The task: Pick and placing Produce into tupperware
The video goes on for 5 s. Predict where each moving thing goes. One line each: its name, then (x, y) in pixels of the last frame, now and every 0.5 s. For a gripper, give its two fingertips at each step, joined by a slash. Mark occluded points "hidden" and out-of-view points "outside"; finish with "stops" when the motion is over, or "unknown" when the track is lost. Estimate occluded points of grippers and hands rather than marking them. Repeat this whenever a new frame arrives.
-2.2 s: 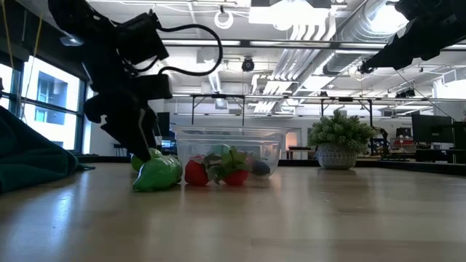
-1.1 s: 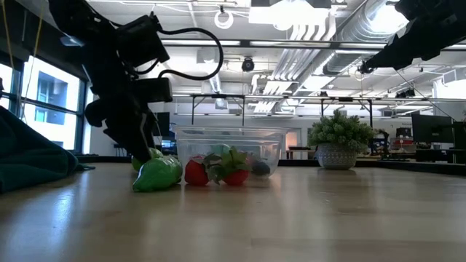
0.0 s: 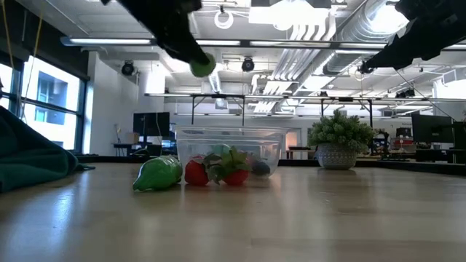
green lime: (202, 65) (218, 116) (224, 132) (228, 139) (231, 145) stops
robot's left gripper: (207, 70)/(206, 66) (227, 122)/(223, 120) (225, 135)/(221, 135) (225, 139)/(221, 139) (226, 138)/(220, 138) (211, 90)/(209, 80) (166, 54)/(175, 31) (142, 79)/(168, 58) (157, 122)/(197, 104) (136, 138)/(181, 125) (138, 166)/(181, 162)
robot's right gripper: (372, 62)/(366, 66) (373, 63)/(367, 68) (373, 63)/(367, 68) (373, 63)/(367, 68) (373, 63)/(367, 68) (373, 64)/(367, 68) (374, 66)/(368, 70) (374, 67)/(368, 71) (375, 71)/(369, 74) (374, 75)/(368, 78) (374, 75)/(368, 78)

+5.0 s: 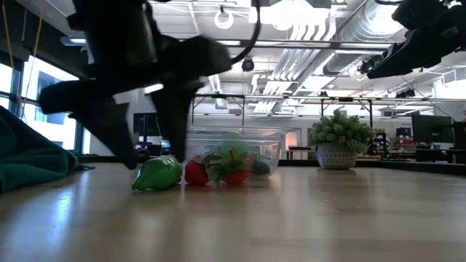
green pepper: (158, 174) (149, 173) (143, 172) (142, 172) (139, 172) (138, 171) (131, 151) (147, 81) (177, 41) (218, 65) (231, 107)
robot's left gripper: (138, 166)/(181, 162) (135, 178)/(178, 176) (134, 177)/(174, 178) (132, 176)/(171, 178) (139, 177)/(161, 177) (140, 176)/(159, 176) (139, 158)/(157, 158) (142, 84)/(157, 82) (187, 32)/(194, 33) (218, 74)/(223, 71) (231, 114)/(235, 110)

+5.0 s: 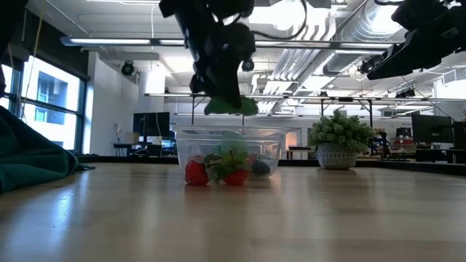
green lime: (233, 145) (230, 152) (221, 158) (219, 159) (219, 159) (219, 159) (219, 159) (219, 159) (223, 159) (233, 159) (234, 159)
green pepper: (231, 106) (231, 134) (233, 147) (234, 150) (234, 150) (234, 150) (234, 150) (235, 150) (237, 150) (244, 152) (245, 152)
clear plastic tupperware: (229, 151) (229, 151) (229, 151) (229, 151) (229, 151) (229, 151) (229, 151) (230, 151) (234, 151) (243, 151) (244, 151)
robot's left gripper: (232, 112)/(236, 108) (226, 137)/(231, 133) (226, 138)/(231, 134) (231, 127)/(238, 119) (197, 59)/(191, 42) (160, 88)/(148, 71) (168, 137)/(159, 133) (195, 158)/(191, 159) (204, 166)/(199, 169) (208, 175)/(201, 180) (205, 178)/(201, 180)

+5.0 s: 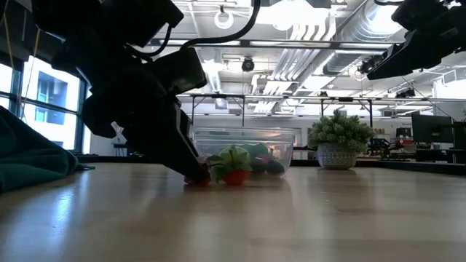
red strawberry: (199, 172) (203, 166) (214, 152) (233, 68) (235, 88) (233, 120) (231, 131) (229, 137) (228, 143) stops
robot's left gripper: (205, 177)/(201, 180) (205, 177)/(202, 180) (219, 158)/(217, 158) (237, 70)/(240, 66) (240, 85)/(242, 84) (231, 130)/(233, 129) (230, 131)/(233, 131) (230, 131)/(233, 130) (232, 126)/(236, 124) (238, 73)/(231, 65) (249, 113)/(238, 112)

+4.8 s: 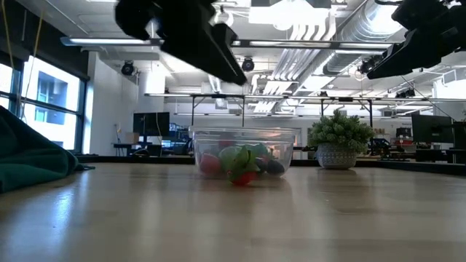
leafy red strawberry: (242, 170) (242, 170) (242, 170) (232, 169) (228, 169) (235, 170) (235, 170) (237, 170) (249, 144) (287, 38) (275, 65)
robot's left gripper: (243, 85)/(233, 83) (244, 128)/(228, 129) (252, 133)/(226, 138) (255, 152)/(227, 161) (253, 169)/(225, 179) (243, 173)/(215, 182) (241, 174)/(216, 182) (241, 173)/(225, 179) (254, 152)/(239, 154) (289, 43)/(285, 44) (263, 63)/(261, 62)

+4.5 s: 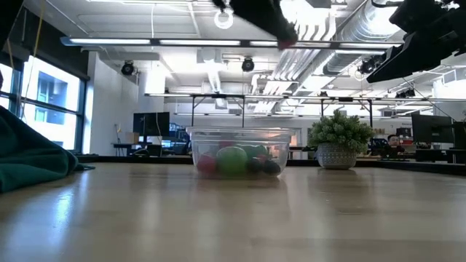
leafy red strawberry: (287, 38) (275, 65) (263, 93) (251, 120) (252, 132) (254, 149) (254, 153) stops
robot's left gripper: (289, 43)/(285, 44) (263, 63)/(261, 62) (256, 106)/(254, 105) (252, 124)/(249, 123) (254, 137)/(252, 136) (255, 136)/(252, 136) (257, 120)/(251, 116) (231, 19)/(228, 13) outside outside outside

